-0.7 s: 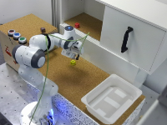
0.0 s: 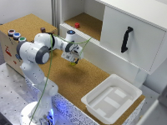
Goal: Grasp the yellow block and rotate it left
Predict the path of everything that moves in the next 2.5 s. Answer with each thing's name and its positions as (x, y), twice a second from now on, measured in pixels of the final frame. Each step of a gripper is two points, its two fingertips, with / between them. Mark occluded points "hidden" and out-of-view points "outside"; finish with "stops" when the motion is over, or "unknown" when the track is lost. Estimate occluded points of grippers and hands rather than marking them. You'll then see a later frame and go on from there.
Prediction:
yellow block: (73, 62) (73, 62) (73, 62) (73, 63) (72, 61) (70, 60)
robot gripper: (69, 60)/(76, 63) (69, 60)/(76, 64) (69, 60)/(75, 64) (71, 61)/(75, 64) (70, 60)/(74, 62) (68, 59)/(72, 60)

